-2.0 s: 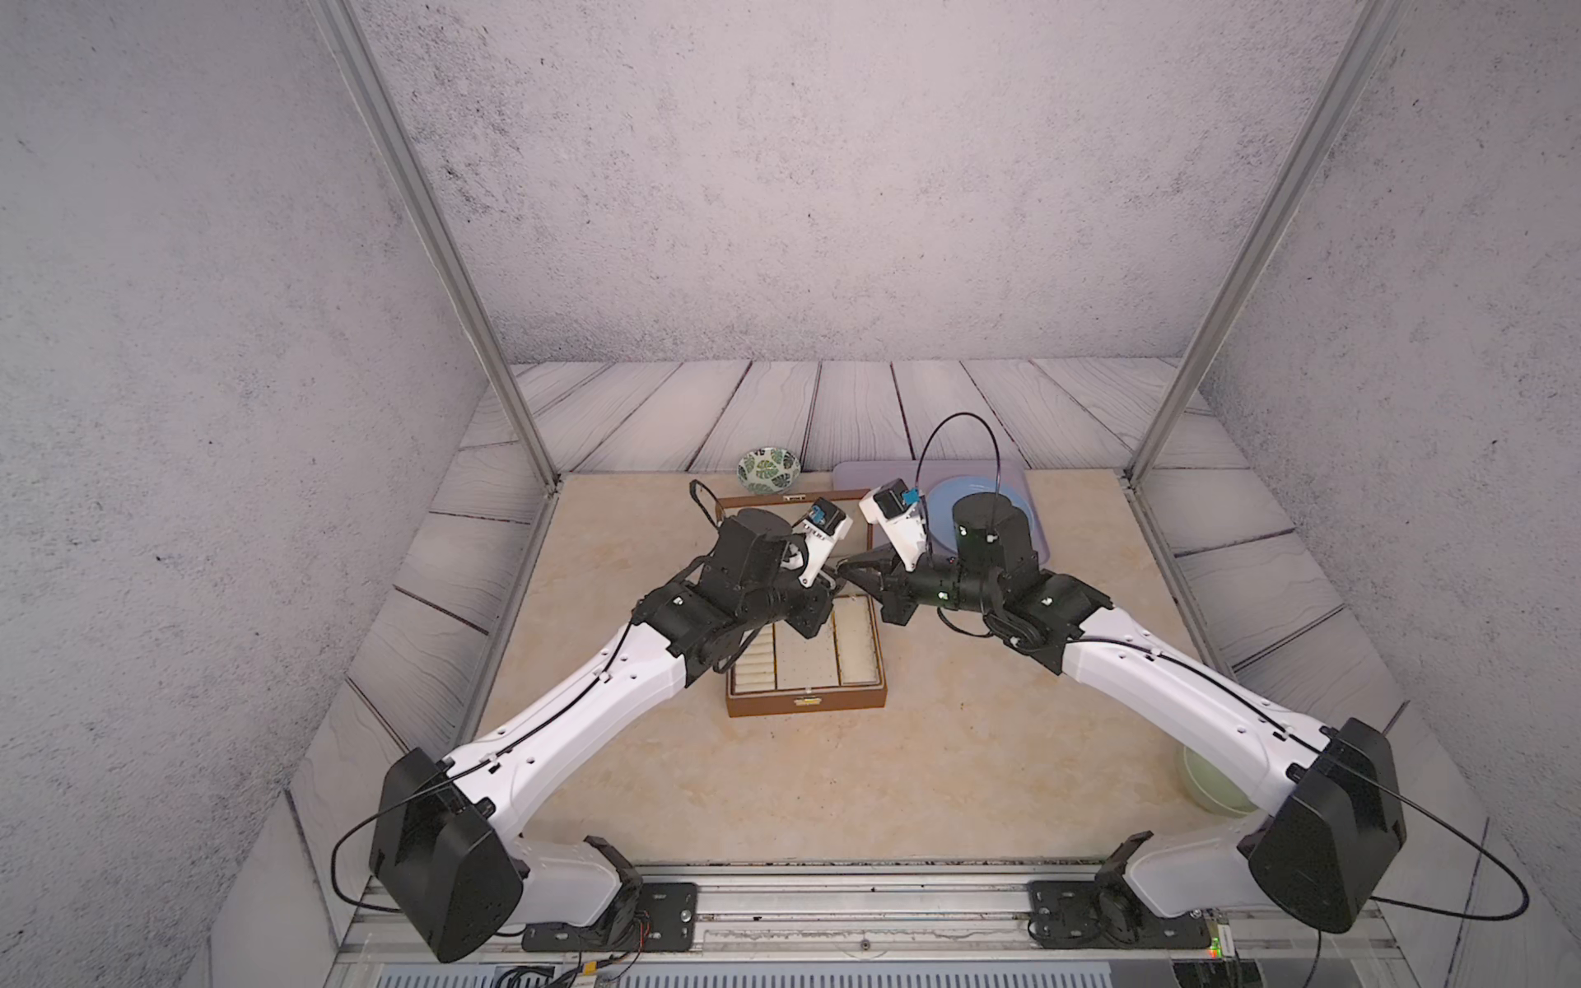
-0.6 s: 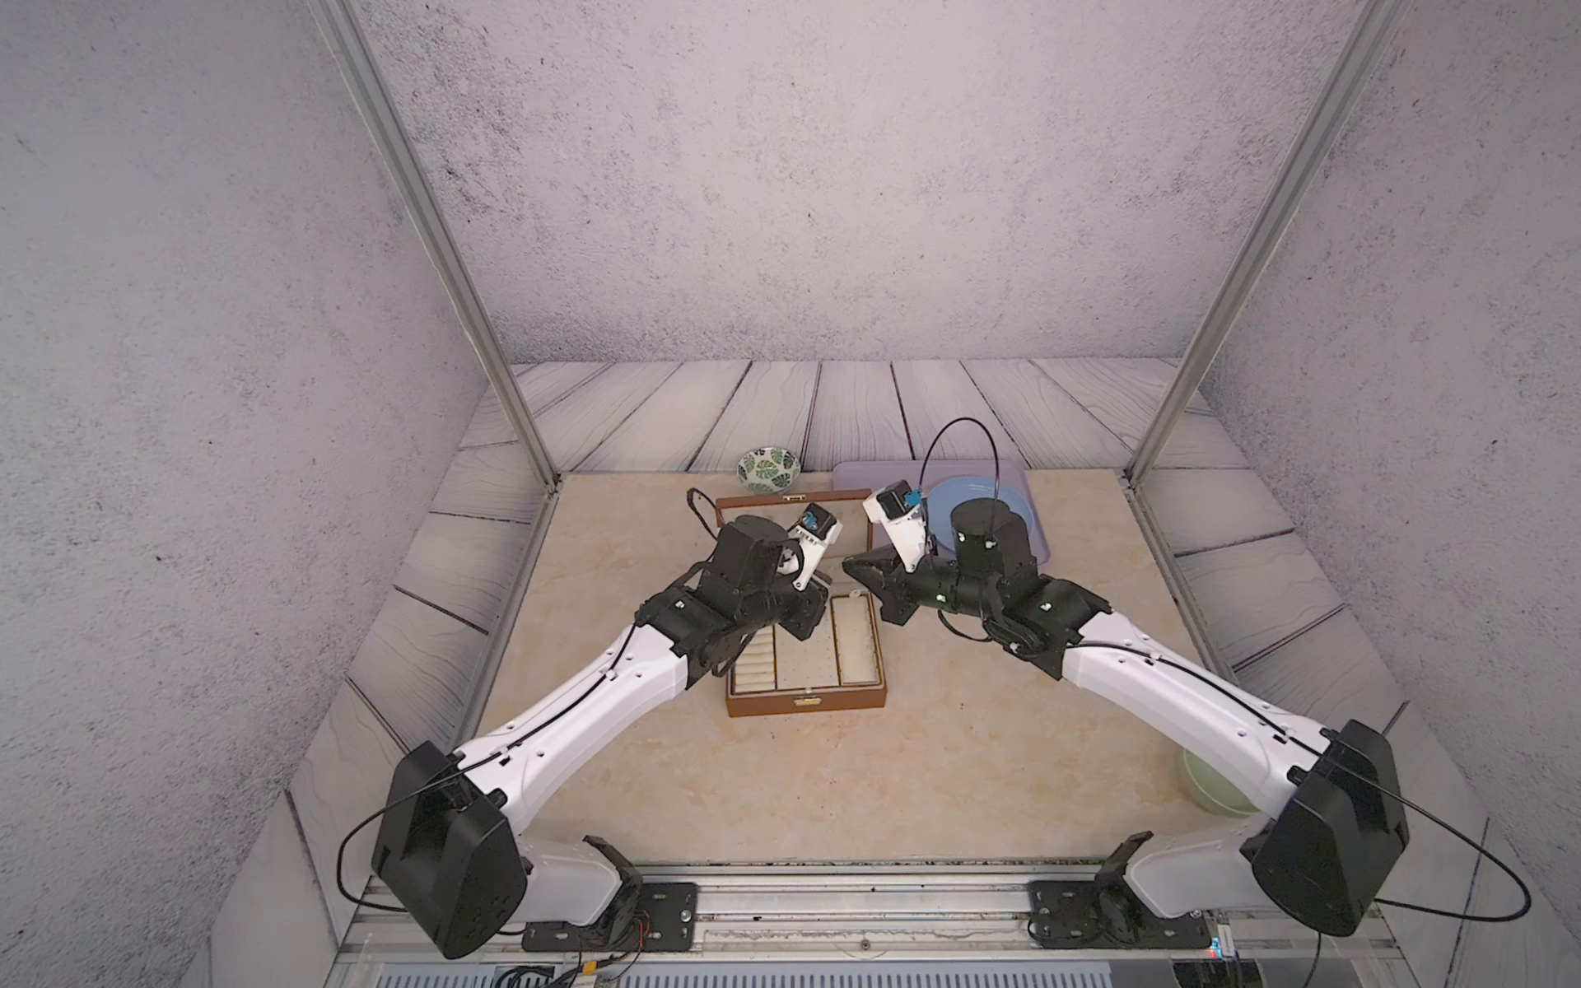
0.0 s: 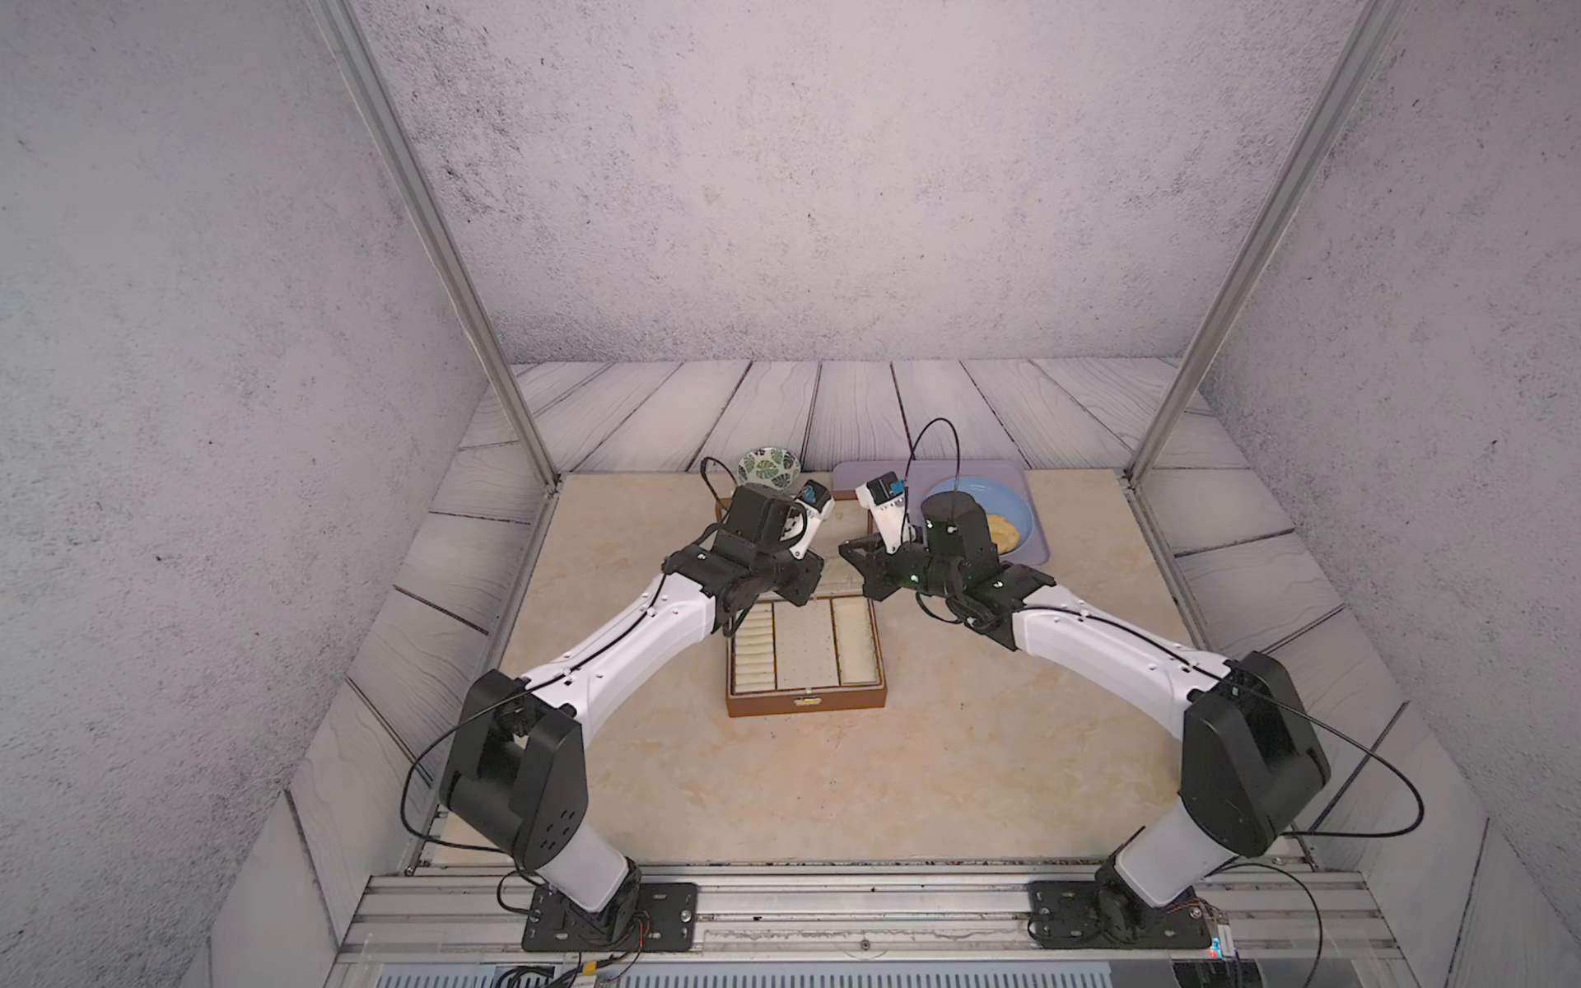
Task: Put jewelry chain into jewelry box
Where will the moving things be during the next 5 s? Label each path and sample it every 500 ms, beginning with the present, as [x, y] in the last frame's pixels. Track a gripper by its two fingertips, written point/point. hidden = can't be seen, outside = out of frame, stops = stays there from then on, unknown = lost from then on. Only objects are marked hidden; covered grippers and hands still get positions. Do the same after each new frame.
thin silver jewelry chain: [827, 573] [823, 551] [823, 543] stops
robot's left gripper: [815, 560]/[816, 561] [817, 534]/[818, 535] [812, 527]/[813, 528] [814, 519]/[815, 519] [814, 528]/[815, 529] [814, 525]/[815, 526] stops
robot's right gripper: [841, 549]/[841, 549] [836, 525]/[837, 524] stops

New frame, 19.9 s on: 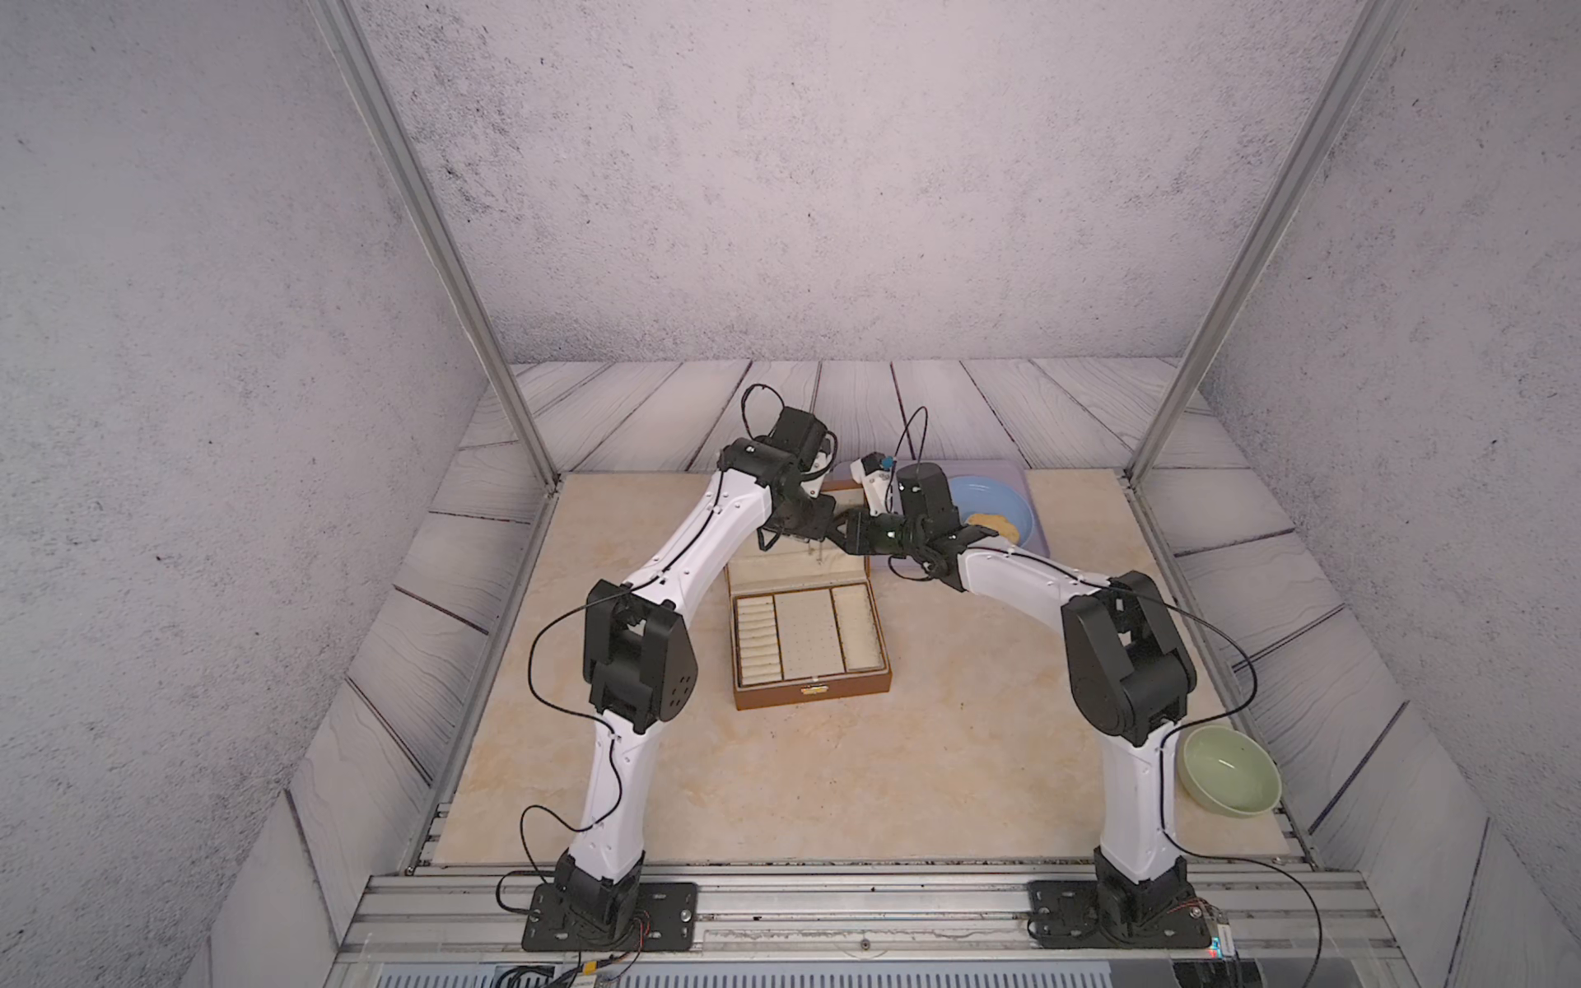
robot's left gripper: [813, 531]/[815, 532] [810, 543]/[812, 543] [810, 535]/[812, 536] [810, 532]/[812, 533] [811, 526]/[813, 526] [800, 533]/[816, 537] [752, 525]/[787, 530] [703, 566]/[768, 567] stops
robot's right gripper: [820, 528]/[828, 528] [821, 527]/[829, 528] [821, 528]/[829, 529] [822, 528]/[830, 529] [822, 529]/[830, 529] [825, 534]/[835, 534] [836, 521]/[852, 515] [825, 500]/[847, 467] [821, 516]/[836, 480] stops

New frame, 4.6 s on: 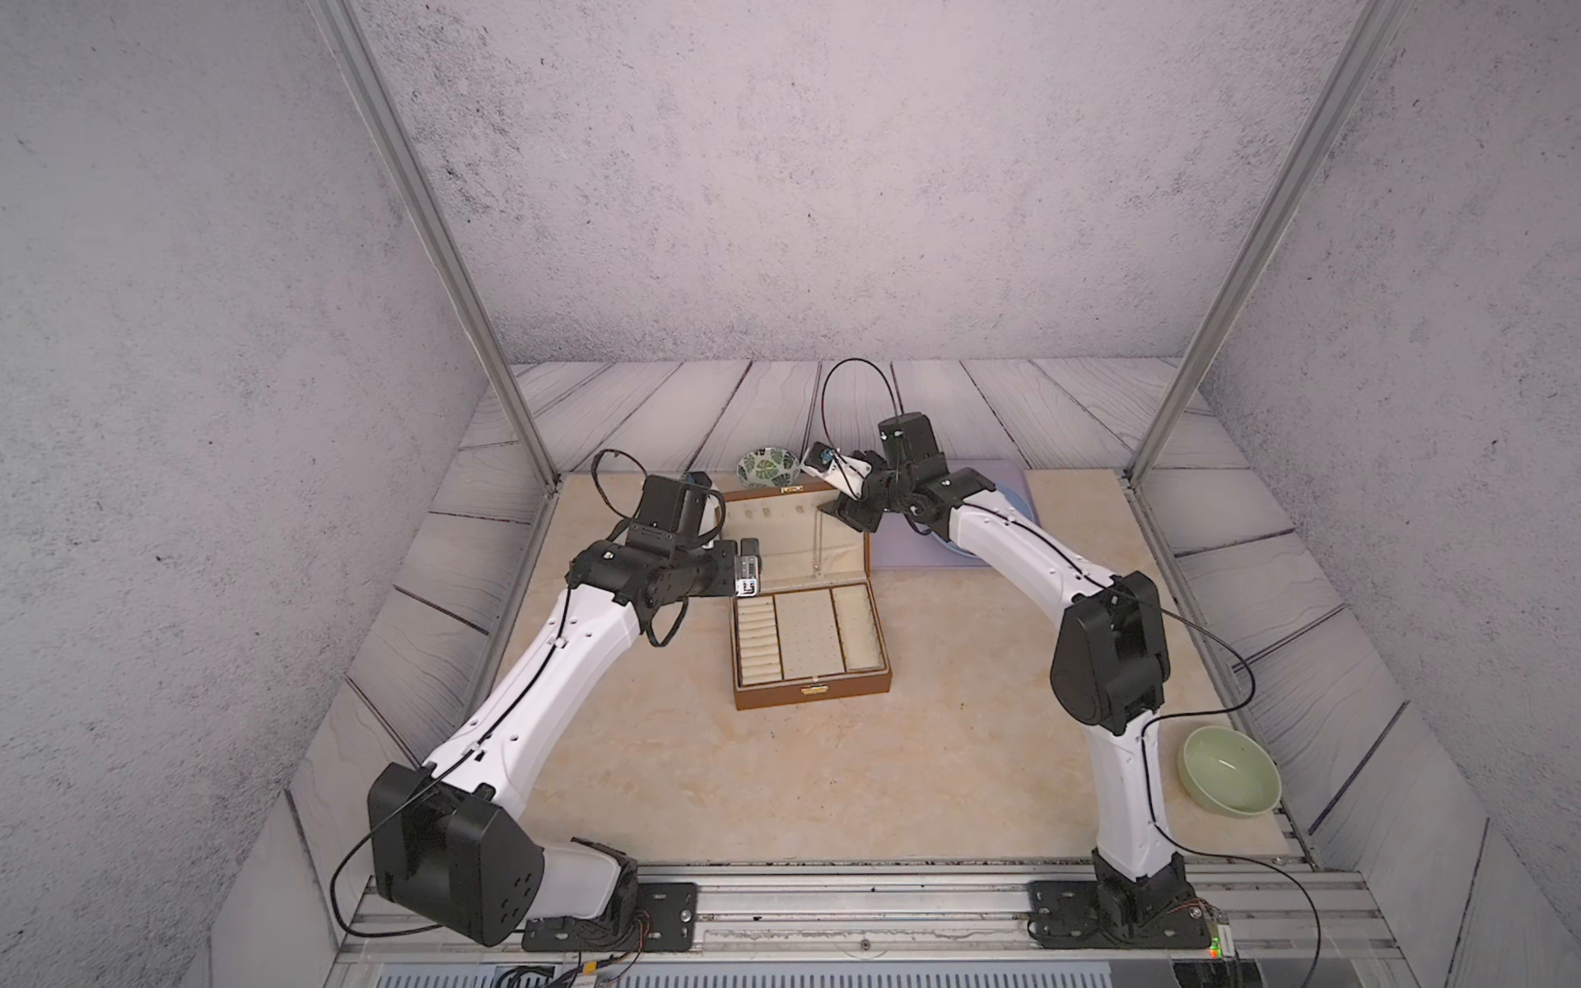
robot's left gripper: [695, 568]/[759, 565] [694, 567]/[758, 564] [694, 566]/[758, 563] [691, 566]/[755, 560] [725, 569]/[774, 554] [729, 595]/[776, 572] [684, 606]/[743, 582] stops
robot's right gripper: [817, 509]/[830, 477] [815, 505]/[827, 475] [812, 498]/[821, 476] [817, 507]/[832, 480] [853, 530]/[877, 507] [831, 566]/[847, 559] [809, 572]/[821, 571] [804, 565]/[815, 564] [808, 564]/[819, 563] [812, 561]/[813, 561] [806, 557]/[807, 557]

